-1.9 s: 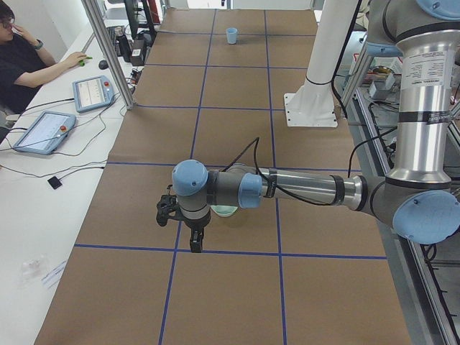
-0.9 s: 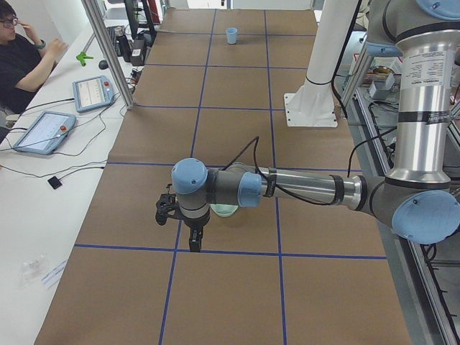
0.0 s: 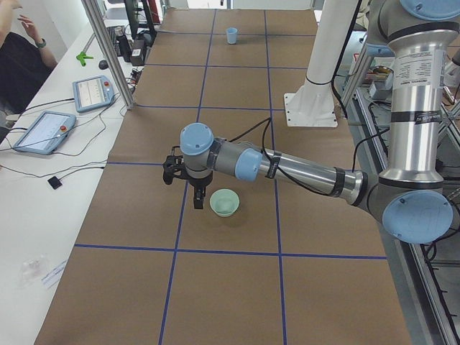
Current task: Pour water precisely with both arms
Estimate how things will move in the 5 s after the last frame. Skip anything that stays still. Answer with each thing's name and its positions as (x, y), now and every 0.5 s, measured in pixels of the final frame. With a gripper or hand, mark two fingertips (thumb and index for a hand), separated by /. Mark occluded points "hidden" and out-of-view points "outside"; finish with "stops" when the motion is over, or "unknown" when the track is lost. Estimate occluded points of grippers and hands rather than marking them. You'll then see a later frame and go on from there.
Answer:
light green bowl: (224, 203) (224, 203) (224, 203) (224, 203) (224, 203) (225, 201) (225, 198) hidden hidden (207, 97) (208, 99)
hand on the left: (18, 6)/(14, 1) (48, 33)/(48, 32) (75, 58)/(79, 59) (73, 57)/(77, 58) (72, 56)/(76, 56) (70, 55)/(74, 54) (68, 54)/(73, 51) (66, 55)/(73, 47) stops
hand on the right: (22, 25)/(18, 17) (37, 48)/(39, 45) (50, 69)/(57, 70) stops
robot's left gripper: (200, 205)/(203, 182) (216, 210)/(217, 188) (217, 224)/(218, 203) (222, 222)/(223, 202) (225, 223)/(226, 205) (226, 217)/(226, 215) (227, 199)/(227, 198) (215, 154)/(214, 153) (213, 112)/(213, 111) (213, 102)/(212, 102) (214, 110)/(214, 109)

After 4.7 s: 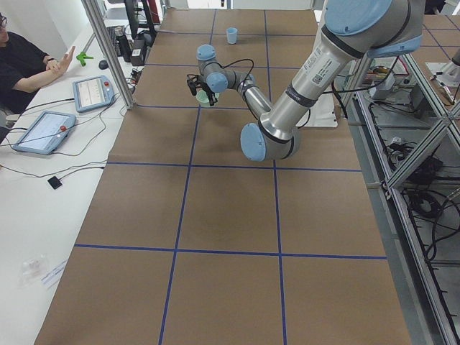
light green bowl: (207, 97) (209, 100) (212, 103) stops
hand on the left: (66, 55)/(74, 47) (65, 54)/(74, 46) (63, 54)/(73, 46) (63, 54)/(73, 46) (54, 53)/(65, 43) (41, 54)/(53, 43) (35, 56)/(47, 50) (29, 59)/(41, 57) (25, 60)/(39, 60) (23, 60)/(39, 60) (21, 60)/(40, 60)
hand on the right: (49, 69)/(56, 70) (48, 69)/(55, 70) (48, 69)/(55, 70) (47, 69)/(55, 70) (41, 66)/(47, 68) (31, 62)/(34, 65) (26, 61)/(27, 65) (21, 60)/(20, 65) (20, 59)/(17, 65) stops
robot's left gripper: (212, 107)/(212, 107) (215, 110)/(215, 109) (217, 111)/(217, 109) (214, 108)/(210, 98) (212, 95)/(206, 82) (213, 94)/(207, 80) (215, 96)/(209, 83) (216, 98)/(210, 85) (216, 98)/(210, 85) (217, 100)/(210, 87) (217, 102)/(211, 89)
robot's right gripper: (223, 7)/(224, 2) (223, 7)/(224, 2) (223, 7)/(224, 2) (222, 6)/(222, 1) (218, 5)/(218, 0) (226, 10)/(227, 3) (237, 14)/(238, 8) (239, 19)/(241, 13) (241, 23)/(242, 16) (242, 30)/(244, 22) (242, 35)/(244, 27)

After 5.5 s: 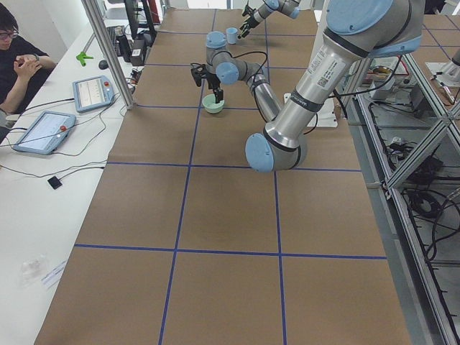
robot's right gripper: (239, 38)/(241, 30) (237, 40)/(239, 31) (236, 42)/(238, 33) (235, 41)/(237, 33) (232, 40)/(235, 32) (231, 40)/(233, 31) (230, 41)/(233, 32) (229, 41)/(232, 33) (229, 41)/(231, 33) (228, 40)/(231, 32) (226, 37)/(229, 31)

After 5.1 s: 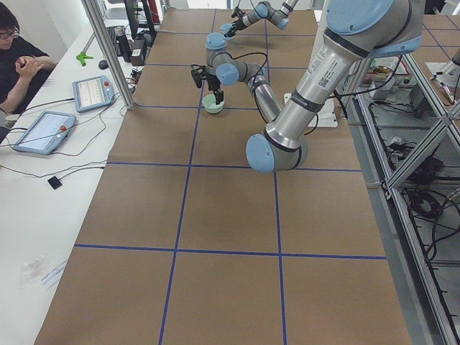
light blue cup: (227, 30) (218, 29) (209, 27) (205, 33) (209, 43) (213, 54) (216, 63) (219, 73) (221, 79) (222, 83) (223, 87)
hand on the left: (19, 63)/(37, 62) (19, 62)/(34, 58) (19, 60)/(31, 55) (29, 65)/(38, 67) (35, 77)/(41, 81) outside outside outside outside outside (1, 60)/(4, 61)
hand on the right: (19, 60)/(17, 67) (19, 59)/(17, 66) (19, 58)/(17, 64) (19, 58)/(22, 63) (25, 61)/(30, 66) (30, 66)/(35, 71) (35, 70)/(38, 76) (39, 75)/(42, 81) stops
robot's left gripper: (217, 104)/(211, 91) (218, 105)/(211, 92) (218, 108)/(213, 95) (217, 113)/(212, 99) (211, 123)/(208, 108) (205, 134)/(204, 118) (198, 144)/(199, 128) (196, 151)/(198, 135) (196, 152)/(198, 136) stops
robot's right gripper: (225, 35)/(227, 29) (217, 31)/(218, 24) (209, 34)/(207, 27) (206, 42)/(201, 37) (214, 54)/(208, 50) (222, 68)/(214, 64) (224, 79)/(216, 74) (224, 84)/(216, 79) (228, 87)/(219, 81) (231, 91)/(222, 86) (231, 93)/(222, 88)

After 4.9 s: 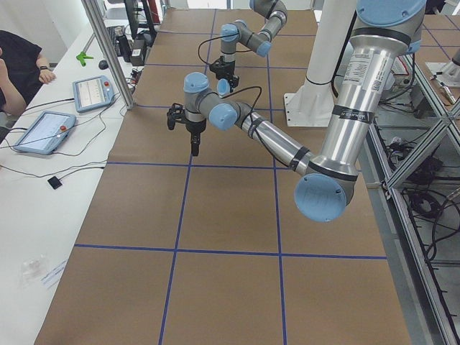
light blue cup: (224, 87) (223, 87) (222, 88) (221, 88) (218, 88) (215, 87) (208, 74) (205, 54) (208, 36) (211, 18) (216, 18)
hand on the right: (40, 76)/(44, 83) (40, 76)/(44, 83) (40, 76)/(44, 83) (40, 76)/(44, 83) (40, 76)/(44, 83) (40, 76)/(44, 83) (40, 76)/(44, 83) (40, 76)/(44, 83) (40, 76)/(44, 83) (40, 76)/(44, 83) (33, 82)/(35, 88)
robot's right gripper: (231, 92)/(222, 88) (228, 95)/(220, 90) (229, 94)/(221, 89) (230, 92)/(221, 87) (228, 93)/(219, 88) (223, 93)/(214, 88) (213, 84)/(205, 78) (206, 59)/(200, 52) (201, 32)/(200, 23) (207, 24)/(209, 17) (215, 20)/(218, 14)

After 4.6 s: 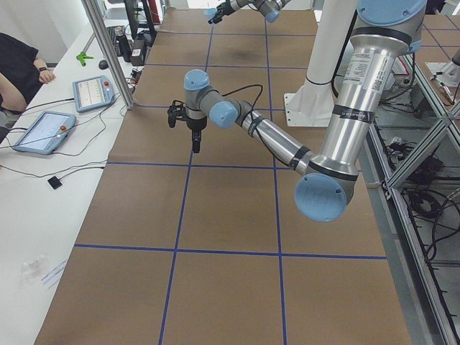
light blue cup: (211, 14) (217, 18) (222, 23) (227, 27) (229, 29) (230, 31) stops
hand on the left: outside outside outside (4, 41)/(9, 40) (4, 40)/(10, 39) (5, 39)/(12, 38) (6, 40)/(12, 40) (6, 41)/(13, 41) (7, 40)/(15, 41) (10, 38)/(19, 40) (12, 35)/(23, 39)
hand on the right: (40, 76)/(44, 83) (31, 84)/(32, 89) (23, 91)/(21, 96) (14, 98)/(9, 103) stops
robot's right gripper: (209, 22)/(211, 16) (217, 21)/(219, 14) (220, 27)/(222, 22) (223, 32)/(225, 26) (226, 35)/(228, 29) (227, 35)/(229, 30) (228, 35)/(229, 28) (228, 36)/(229, 28) (230, 33)/(230, 25) (230, 31)/(230, 23) (224, 23)/(223, 14)

